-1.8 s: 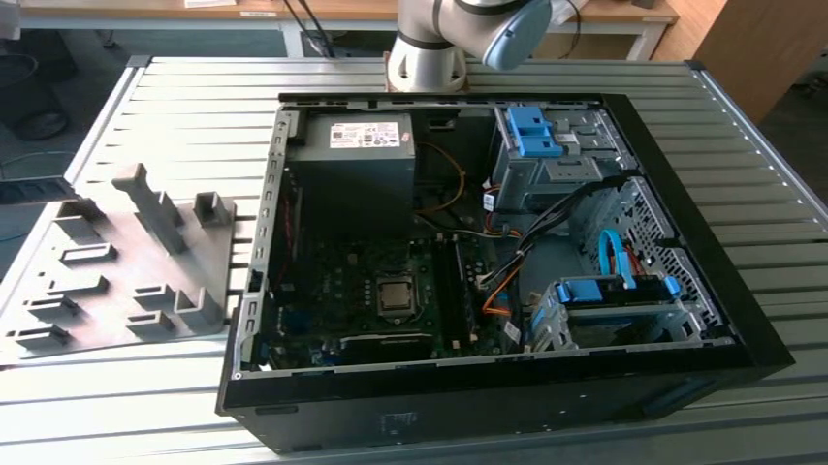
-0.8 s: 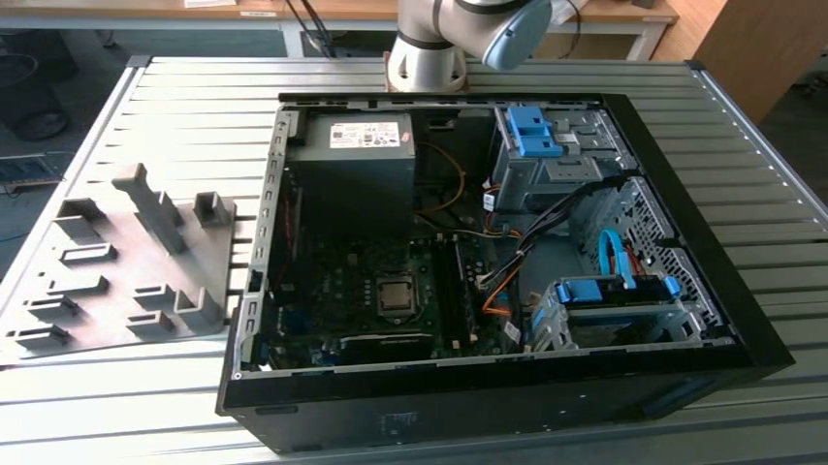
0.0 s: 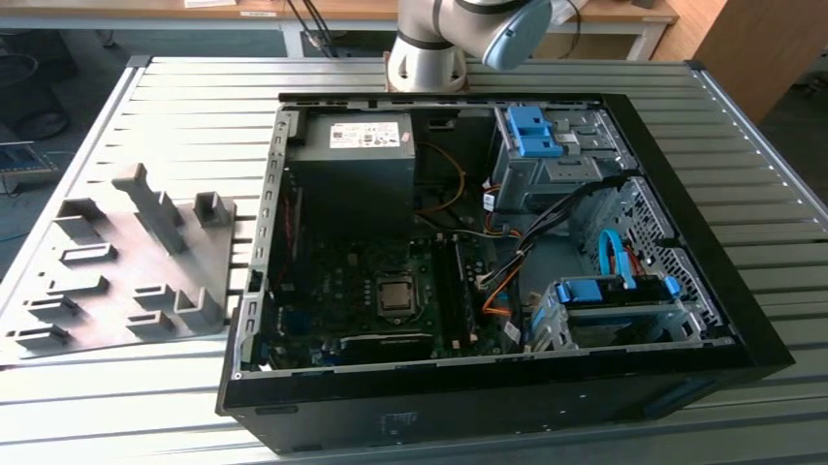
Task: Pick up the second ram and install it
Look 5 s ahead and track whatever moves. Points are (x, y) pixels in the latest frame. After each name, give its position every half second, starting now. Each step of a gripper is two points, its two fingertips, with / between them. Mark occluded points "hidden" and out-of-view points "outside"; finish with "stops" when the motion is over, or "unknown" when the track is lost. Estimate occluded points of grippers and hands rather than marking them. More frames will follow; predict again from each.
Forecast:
RAM stick: (3, 158) (3, 158) (3, 158) (9, 158) (21, 159) (34, 161) (50, 161) (72, 161) (93, 161) (115, 160) (139, 160)
gripper: outside outside outside (3, 169)/(1, 172) (27, 169)/(25, 173) (51, 169)/(50, 173) (76, 169)/(75, 173) (100, 169)/(98, 172) (123, 169)/(122, 172) (147, 169)/(146, 172) (170, 169)/(169, 172)

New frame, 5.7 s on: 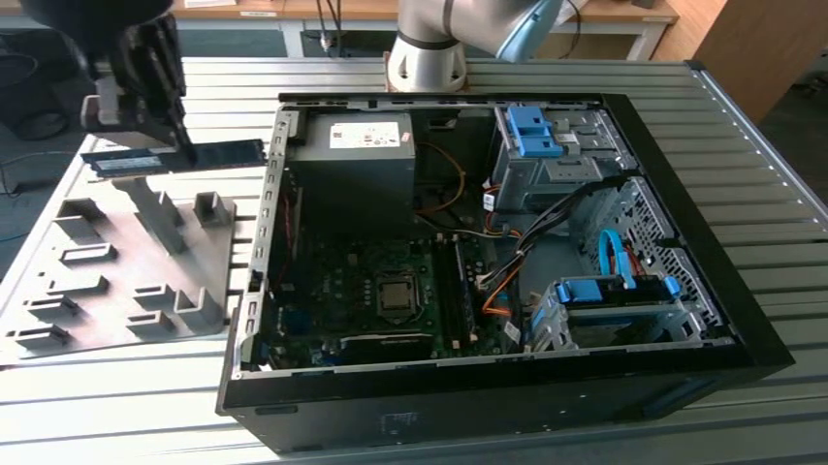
RAM stick: (173, 159) (197, 158) (222, 158) (247, 158) (269, 157) (291, 156) (313, 156) (334, 155) (356, 155) (377, 154) (398, 154)
gripper: (201, 169)/(200, 172) (225, 168)/(224, 172) (248, 168)/(248, 172) (272, 168)/(271, 171) (294, 168)/(293, 171) (315, 168)/(315, 171) (336, 168)/(336, 171) (357, 168)/(357, 171) (378, 167)/(378, 171) (399, 167)/(399, 170) (419, 167)/(420, 170)

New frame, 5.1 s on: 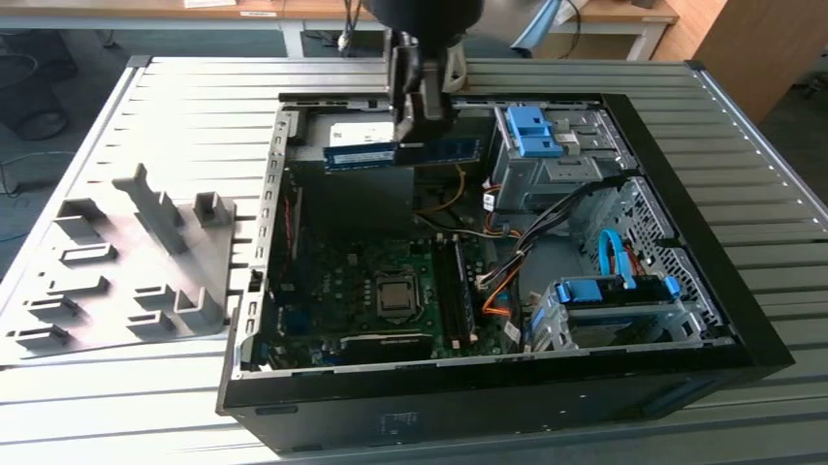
RAM stick: (402, 154) (424, 153) (445, 153) (467, 152) (486, 152) (503, 152) (519, 152) (514, 152) (508, 155) (500, 157) (492, 155)
gripper: (423, 167)/(424, 170) (444, 167)/(445, 170) (465, 167)/(466, 170) (486, 167)/(487, 170) (505, 167)/(506, 170) (527, 166)/(528, 170) (539, 166)/(540, 170) (538, 166)/(540, 169) (528, 167)/(529, 170) (521, 173)/(522, 176) (514, 171)/(515, 174)

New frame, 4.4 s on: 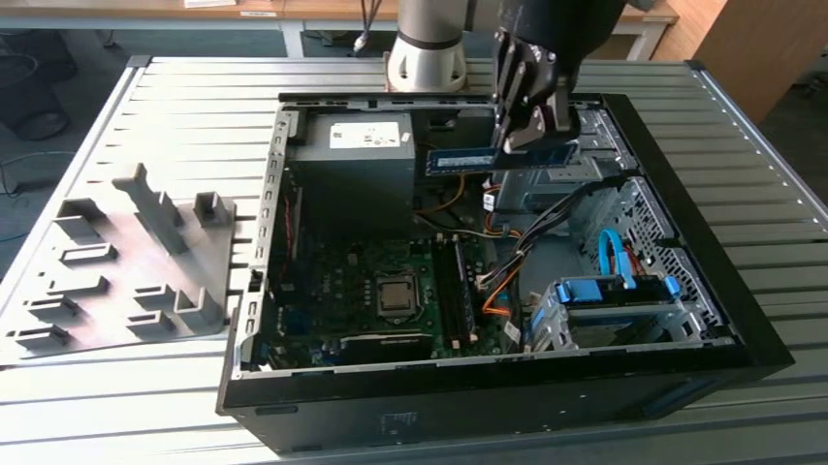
RAM stick: (502, 158) (494, 155) (486, 155) (478, 157) (470, 160) (462, 162) (457, 166) (452, 169) (448, 172) (444, 175) (441, 178)
gripper: (523, 172)/(524, 175) (516, 172)/(517, 176) (508, 163)/(509, 167) (501, 163)/(502, 166) (490, 167)/(491, 171) (482, 173)/(482, 177) (477, 177)/(478, 180) (474, 181)/(475, 184) (471, 184)/(471, 187) (468, 187)/(468, 190) (465, 190)/(465, 193)

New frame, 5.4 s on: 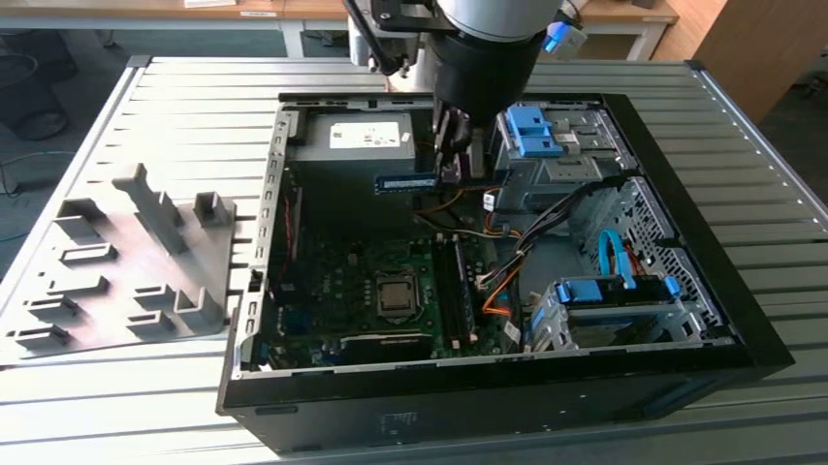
RAM stick: (439, 181) (436, 184) (434, 186) (432, 190) (430, 195) (430, 208) (431, 223) (431, 238) (432, 253) (432, 261) (432, 263)
gripper: (463, 192)/(463, 195) (460, 194)/(461, 198) (458, 197)/(459, 200) (455, 200)/(456, 203) (453, 205)/(453, 208) (453, 215)/(453, 219) (453, 229)/(454, 232) (454, 245)/(454, 249) (453, 261)/(454, 265) (453, 270)/(453, 274) (452, 272)/(453, 276)

